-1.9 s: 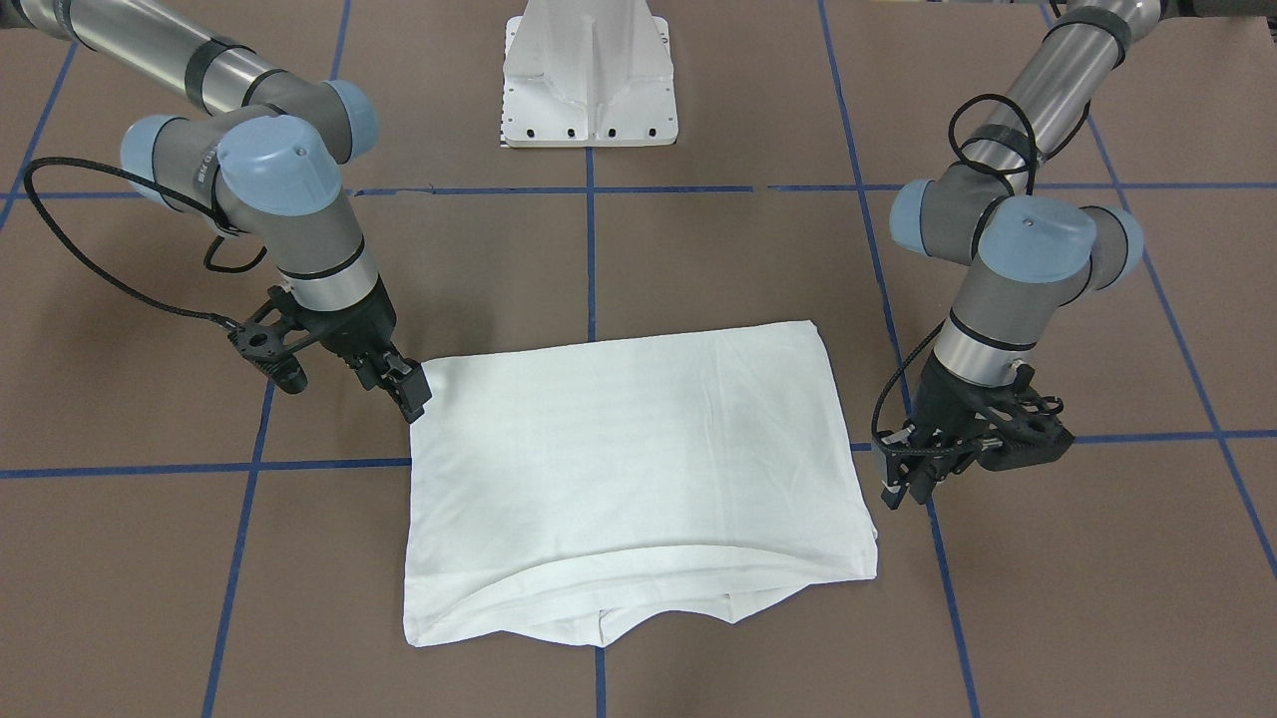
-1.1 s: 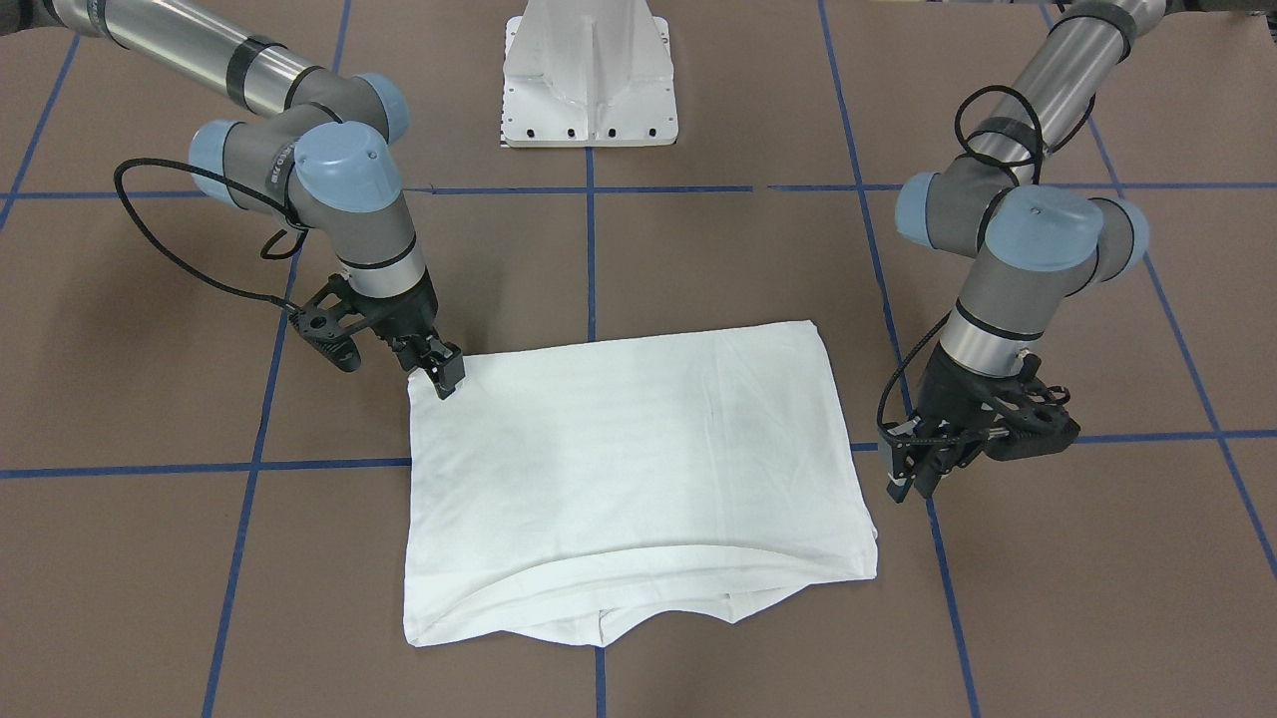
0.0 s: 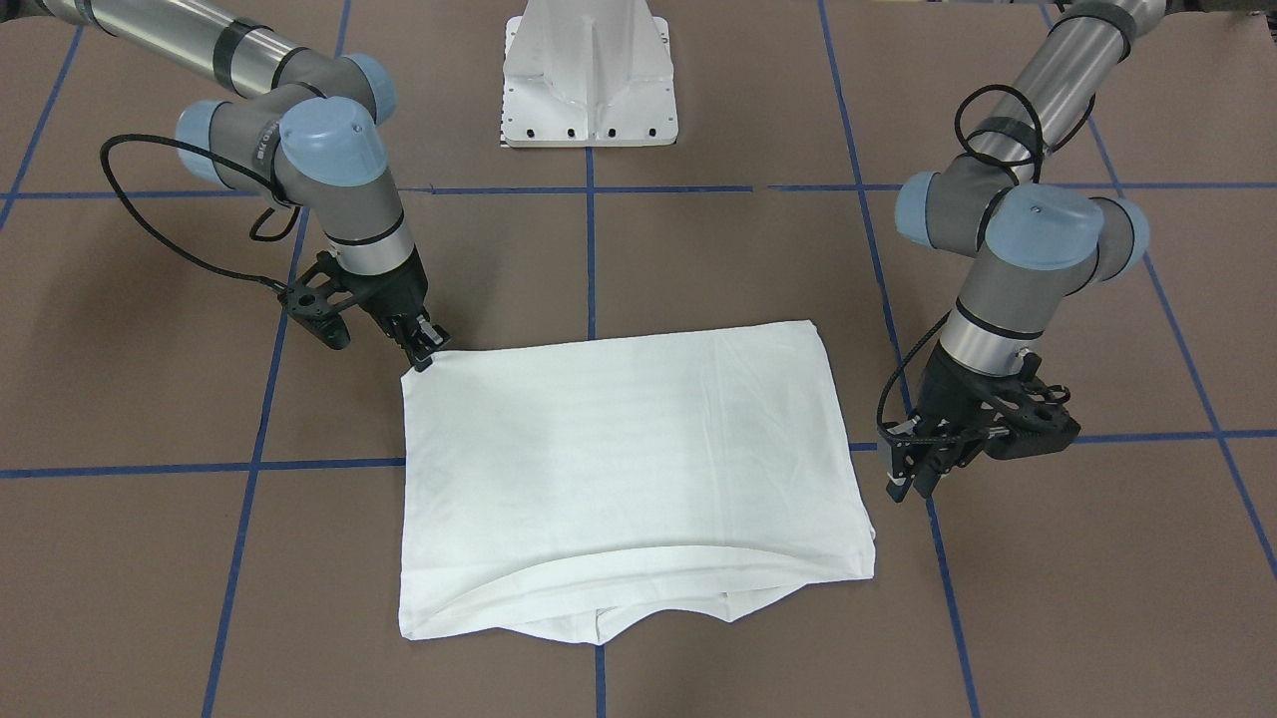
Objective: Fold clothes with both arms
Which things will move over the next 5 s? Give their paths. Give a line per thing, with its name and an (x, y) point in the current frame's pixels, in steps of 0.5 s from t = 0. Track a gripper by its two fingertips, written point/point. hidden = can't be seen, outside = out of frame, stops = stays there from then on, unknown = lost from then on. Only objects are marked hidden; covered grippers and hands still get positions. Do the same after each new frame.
white T-shirt: (629, 479) (569, 382) (530, 322) (529, 323) (529, 323) (547, 335) (567, 348) (588, 394) (595, 419) (596, 435) (597, 439)
robot's left gripper: (916, 493)/(891, 497) (863, 445)/(837, 446) (804, 351)/(777, 353) (761, 303)/(724, 311) (748, 306)/(715, 314) (743, 325)/(740, 326) (775, 374)/(773, 375) (771, 499)/(769, 500) (748, 579)/(745, 580) (734, 602)/(723, 605) (746, 586)/(714, 593)
robot's right gripper: (414, 346)/(413, 346) (428, 186)/(428, 185) (450, 113)/(441, 108) (461, 140)/(414, 109) (448, 185)/(401, 149) (446, 190)/(399, 154) (446, 192)/(399, 155) (448, 198)/(402, 162) (461, 200)/(414, 166) (477, 206)/(429, 174) (525, 236)/(476, 207)

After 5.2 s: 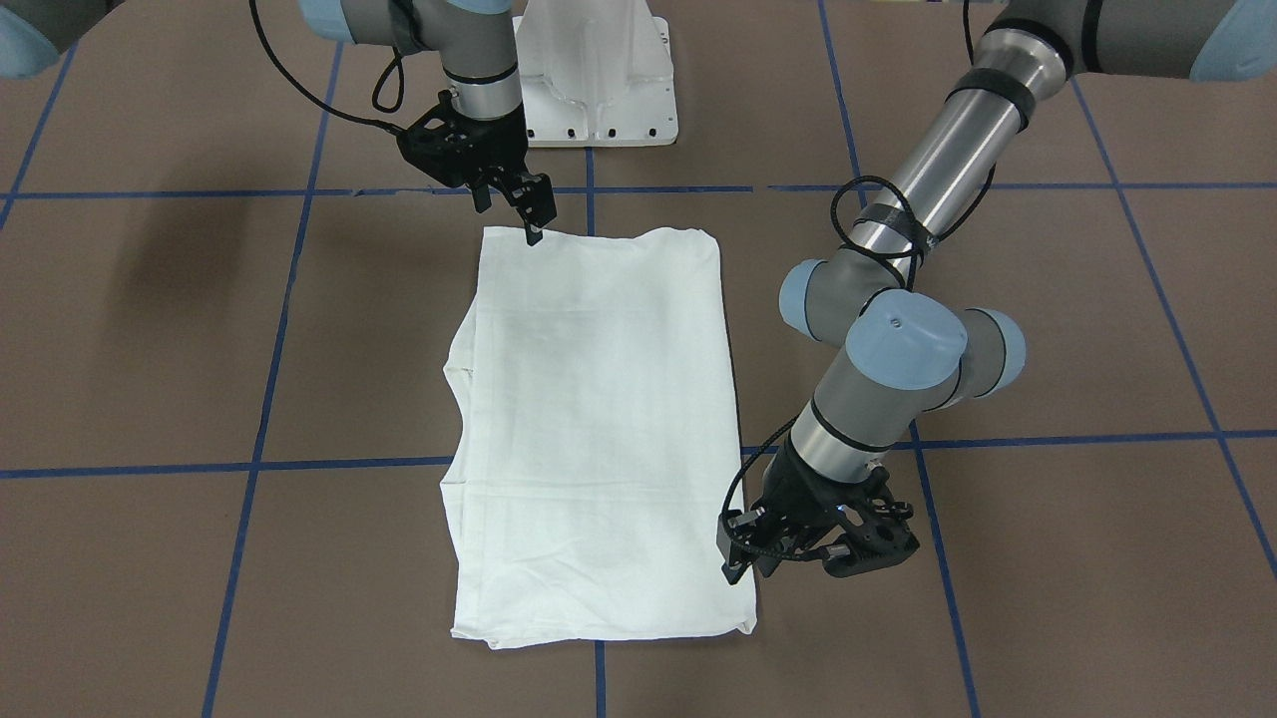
robot's left gripper: (764, 570)/(732, 576) (781, 554)/(751, 559) (783, 552)/(752, 557) (784, 551)/(751, 557) (784, 551)/(750, 557) (787, 548)/(752, 554) (787, 548)/(752, 554) (787, 548)/(752, 553) (794, 544)/(760, 549) stops
robot's right gripper: (537, 248)/(492, 217) (567, 276)/(533, 240) (569, 284)/(537, 246) (565, 281)/(534, 242) (564, 276)/(537, 235) (557, 279)/(530, 238) (549, 287)/(523, 245) (547, 287)/(523, 247) (541, 282)/(528, 259) (533, 272)/(526, 260) (527, 259)/(526, 258)

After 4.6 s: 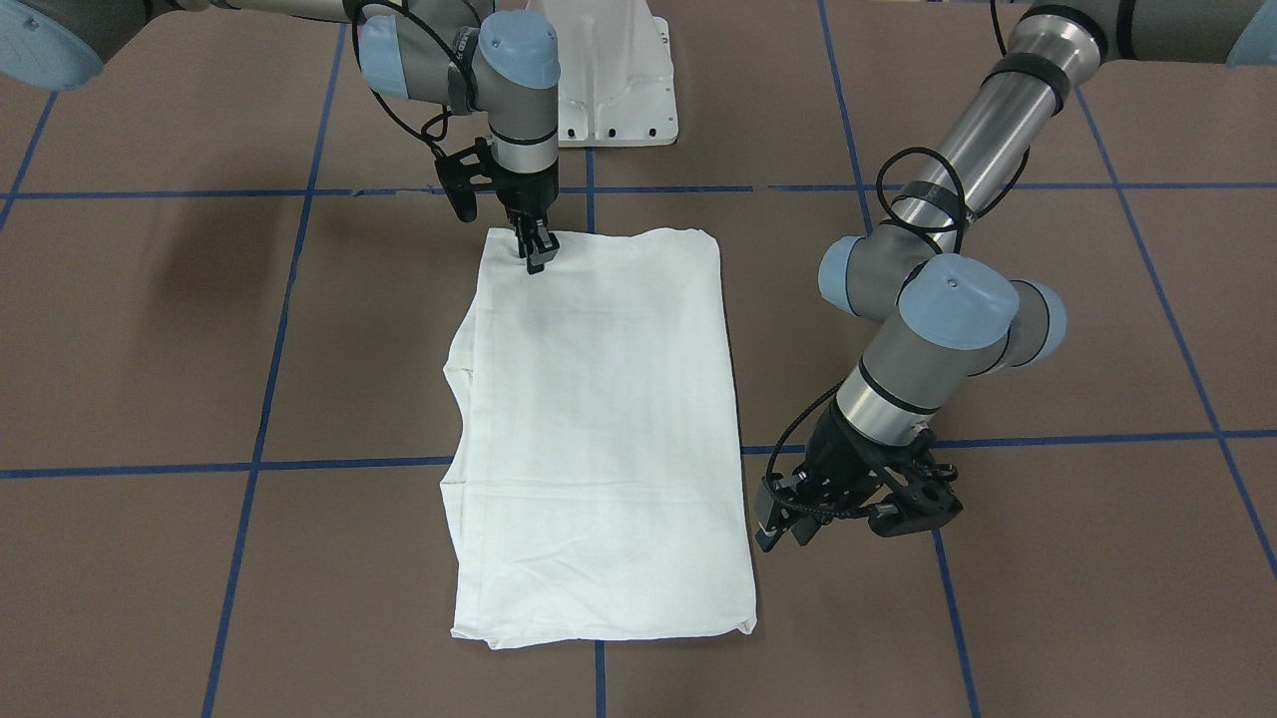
white T-shirt: (597, 439) (595, 436) (593, 433) (588, 421) (582, 407) (579, 399) (579, 399) (579, 398) (579, 394) (581, 369) (583, 344)
robot's left gripper: (796, 542)/(762, 547) (800, 539)/(766, 544) (796, 516)/(762, 521) (751, 391)/(720, 396) (713, 274)/(682, 284) (699, 232)/(668, 246) (695, 215)/(664, 230) (698, 210)/(670, 225) (683, 217)/(682, 217) (667, 160)/(666, 160) (665, 136)/(665, 136)
robot's right gripper: (531, 270)/(526, 260) (526, 258)/(526, 257) (525, 255)/(524, 254) (520, 232)/(520, 231) (513, 221)/(513, 220) (512, 218)/(511, 218) (513, 217)/(513, 216) (516, 214)/(515, 213) (514, 214)/(514, 213) (510, 191)/(510, 190) (490, 143)/(490, 142)

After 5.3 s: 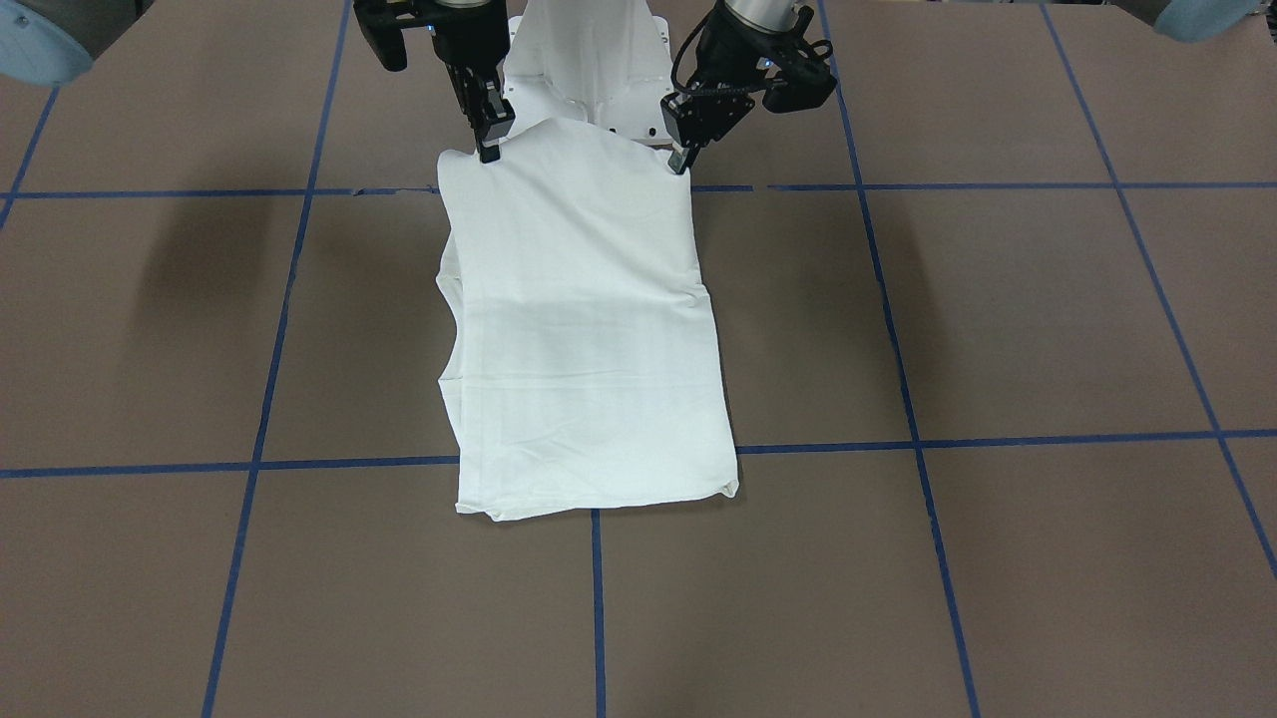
white T-shirt: (585, 329) (588, 368) (592, 406) (592, 432) (591, 455) stops
robot's left gripper: (680, 192)/(679, 192) (708, 314)/(708, 314) (725, 443)/(724, 443) (739, 497)/(732, 500) (810, 533)/(774, 546) (854, 532)/(817, 543) (897, 498)/(861, 506) (910, 490)/(874, 498) stops
robot's right gripper: (493, 179)/(493, 178) (505, 318)/(504, 317) (513, 468)/(512, 467) (514, 520)/(511, 516) (439, 587)/(397, 546) (407, 544)/(343, 497) (515, 442)/(455, 406) (605, 376)/(538, 358) (615, 355)/(564, 328) (598, 371)/(558, 342) (578, 396)/(539, 366)

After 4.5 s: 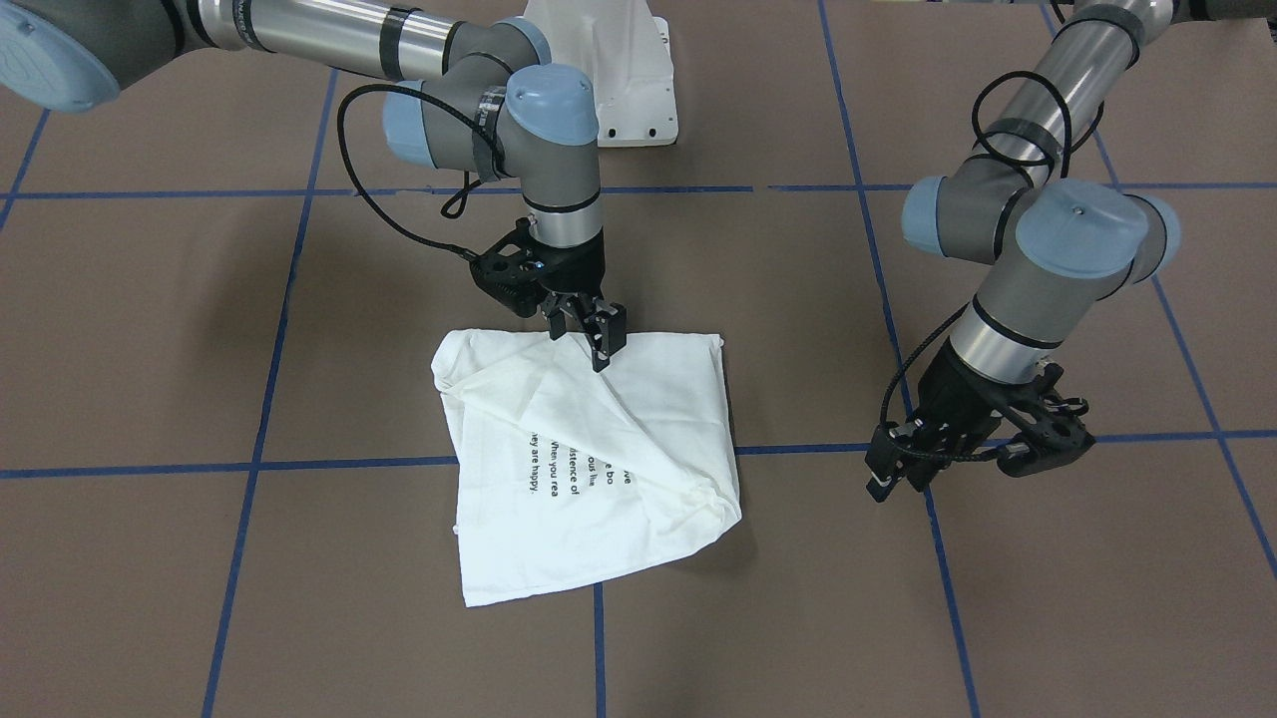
white T-shirt: (591, 457) (591, 457) (591, 457) (591, 458) (591, 459) (587, 467) (583, 477) (579, 486) stops
robot's left gripper: (913, 488)/(875, 498) (912, 488)/(875, 497) (912, 488)/(875, 497) (913, 488)/(875, 497) (914, 487)/(876, 497) (915, 487)/(877, 497) (916, 487)/(877, 497) (917, 486)/(879, 496) (910, 486)/(873, 492) (903, 478)/(864, 481) (904, 472)/(866, 473)
robot's right gripper: (599, 370)/(559, 341) (578, 396)/(539, 366) (566, 397)/(541, 377) (543, 402)/(543, 402) (500, 455)/(499, 455) (491, 520)/(490, 519) (473, 571)/(443, 548) (497, 568)/(455, 537) (514, 553)/(462, 522) (492, 512)/(446, 481) (503, 477)/(464, 450)

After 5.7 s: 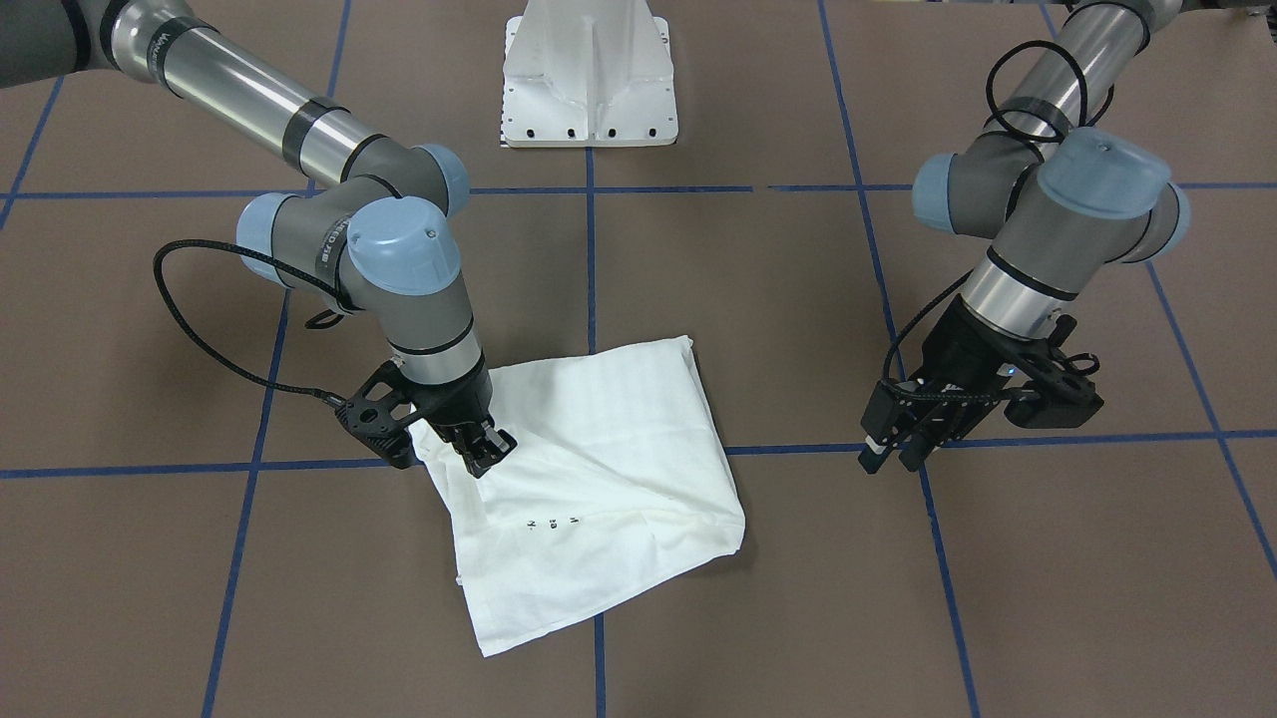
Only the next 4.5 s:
robot's left gripper: (905, 468)/(866, 470) (904, 468)/(866, 470) (905, 468)/(866, 470) (906, 468)/(867, 470) (918, 463)/(877, 460) (1045, 460)/(997, 446) (1225, 445)/(1157, 427) outside/(1227, 359) outside outside
robot's right gripper: (480, 474)/(478, 472) (456, 520)/(454, 518) (452, 587)/(449, 584) (437, 629)/(398, 600) (315, 648)/(244, 610) (131, 565)/(51, 552) (6, 467)/outside (10, 372)/outside outside outside

